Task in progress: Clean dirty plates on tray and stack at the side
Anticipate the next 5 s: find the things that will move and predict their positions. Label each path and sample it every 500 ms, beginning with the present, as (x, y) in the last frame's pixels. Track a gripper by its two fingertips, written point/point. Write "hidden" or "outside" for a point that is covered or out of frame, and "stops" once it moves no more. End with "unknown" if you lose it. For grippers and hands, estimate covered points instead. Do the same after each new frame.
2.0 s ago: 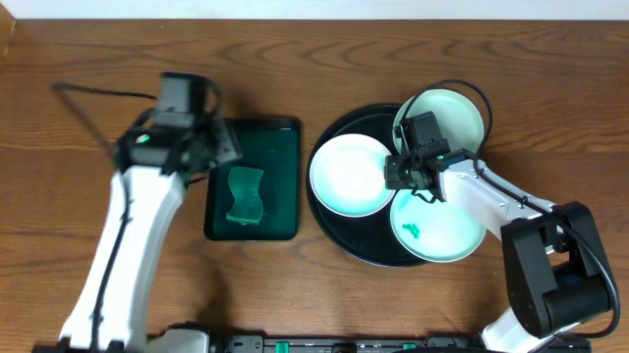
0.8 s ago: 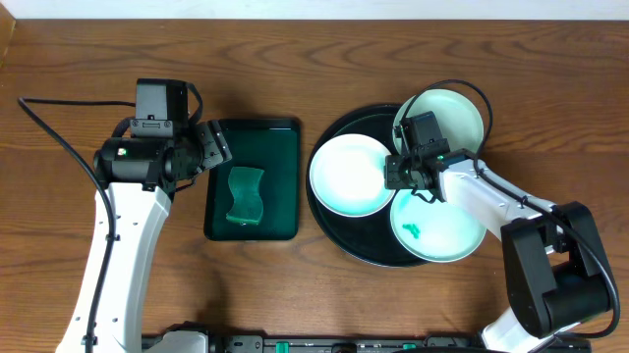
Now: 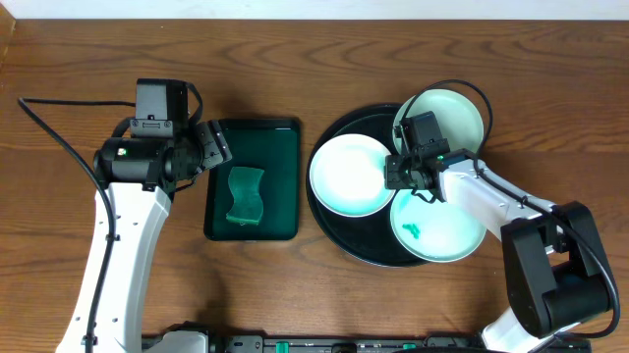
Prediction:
white plate: (352, 175) (352, 175) (352, 175) (352, 175) (352, 175) (352, 175) (352, 175) (352, 175) (359, 164) (356, 142) (323, 136)
robot's left gripper: (180, 160)/(218, 143) (180, 160)/(218, 143) (180, 160)/(218, 143) (176, 146)/(214, 128) (133, 159)/(173, 139) (117, 168)/(158, 148) stops
robot's right gripper: (394, 172)/(394, 172) (394, 172)/(394, 172) (394, 172)/(394, 172) (394, 172)/(394, 172) (394, 172)/(394, 172) (394, 172)/(394, 172) (393, 172)/(394, 172) (394, 172)/(394, 172) (401, 160)/(401, 160) (409, 142)/(409, 142) (364, 133)/(364, 133)

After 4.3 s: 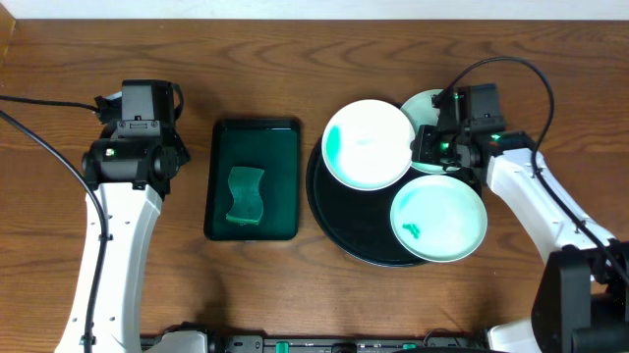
white plate: (369, 144) (336, 138) (304, 132) (274, 124) (257, 101) (262, 92) (265, 92) (263, 97) (261, 103) (278, 129) (292, 163)
robot's right gripper: (412, 146)/(412, 146) (389, 136)/(389, 136) (341, 127)/(341, 127) (318, 124)/(318, 124) (291, 90)/(291, 90) (283, 82)/(283, 82) (272, 87)/(272, 87) (262, 90)/(262, 90) (270, 97)/(270, 97) (301, 91)/(301, 91) (312, 109)/(312, 109)

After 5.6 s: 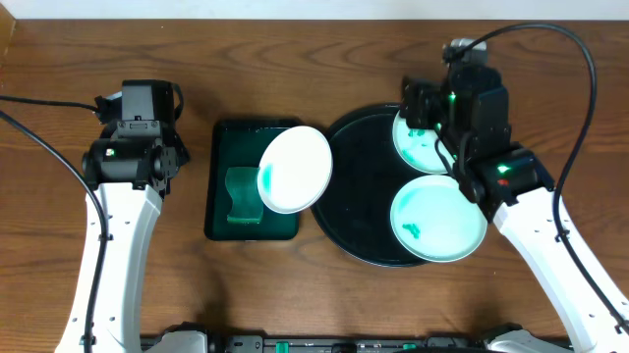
white plate: (295, 170) (295, 170) (295, 170) (295, 170) (295, 170) (295, 166) (298, 144) (295, 112) (274, 100) (267, 102) (284, 115)
robot's right gripper: (400, 84)/(440, 87) (371, 130)/(403, 132) (319, 131)/(343, 127) (323, 144)/(333, 141) (327, 149)/(334, 147) (333, 157)/(333, 157) (334, 117)/(334, 117) (319, 89)/(319, 89) (285, 84)/(285, 84) (284, 81)/(284, 81) (304, 103)/(304, 103)

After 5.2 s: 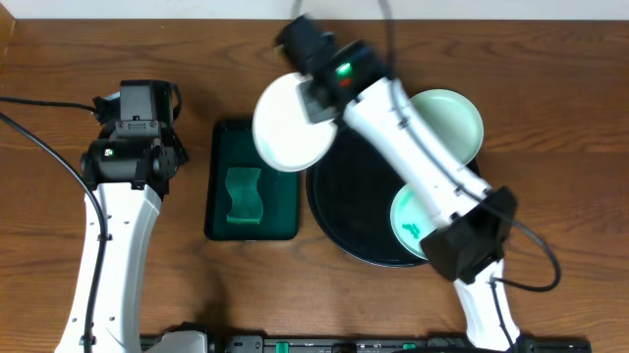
white plate: (295, 122) (422, 94) (536, 119) (564, 135) (547, 141) (533, 145) stops
robot's right gripper: (337, 101)/(337, 101) (478, 97)/(478, 97) (601, 134)/(601, 134) (610, 169)/(610, 169) (577, 173)/(577, 173) (566, 155)/(579, 166) (480, 123)/(495, 130) (422, 151)/(439, 151) (416, 158)/(436, 156) (434, 170)/(457, 168) (429, 192)/(451, 191)

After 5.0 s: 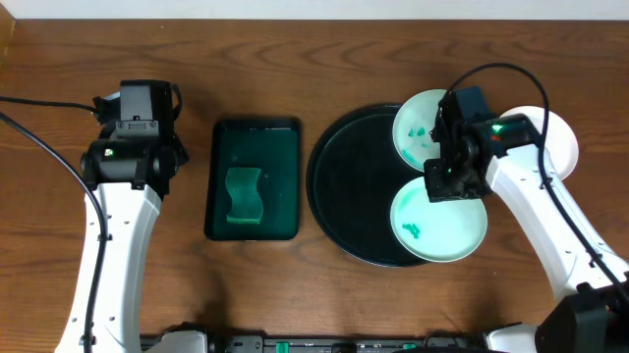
robot's right gripper: (429, 192)/(451, 191) (421, 195)/(442, 194) (417, 192)/(437, 190) (417, 192)/(437, 190) (417, 192)/(437, 190) (411, 192)/(443, 190) (399, 196)/(443, 194) stops

